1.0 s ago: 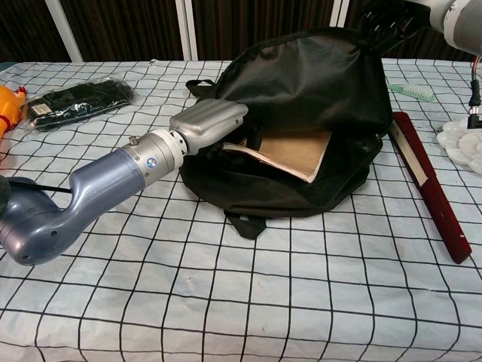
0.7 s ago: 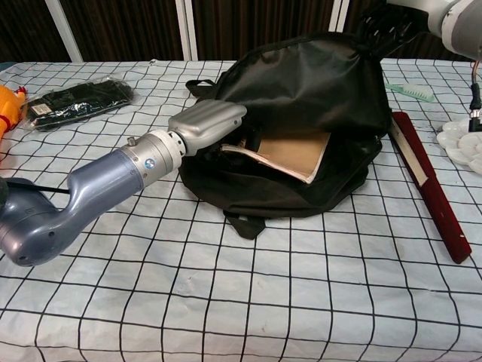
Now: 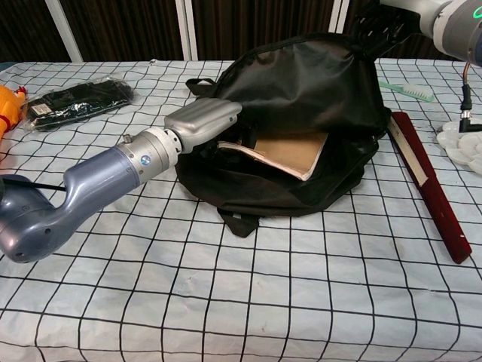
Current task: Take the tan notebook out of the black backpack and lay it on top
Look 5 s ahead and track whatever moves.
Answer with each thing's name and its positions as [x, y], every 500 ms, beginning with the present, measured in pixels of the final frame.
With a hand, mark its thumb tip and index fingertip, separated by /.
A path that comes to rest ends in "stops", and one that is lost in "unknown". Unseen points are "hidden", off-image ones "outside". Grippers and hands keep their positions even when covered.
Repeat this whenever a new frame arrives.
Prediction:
tan spiral notebook: [278, 140] [274, 135] [261, 103] [233, 33] [201, 3] [196, 7] [227, 11] [279, 42] [276, 83] [252, 105] [246, 123]
black backpack: [282, 132] [282, 133] [282, 133] [282, 133] [280, 138] stops
left robot hand: [243, 156]/[252, 143] [247, 138]/[254, 124] [230, 73]/[237, 52] outside outside outside outside [260, 5]/[265, 0] [262, 63]/[262, 41] [214, 83]/[233, 42] outside
right robot hand: [359, 55]/[350, 40] [361, 56]/[354, 41] [364, 56]/[357, 41] [367, 61]/[361, 45] [362, 107]/[352, 82] [352, 186]/[330, 137] outside outside outside [467, 78]/[459, 73] outside

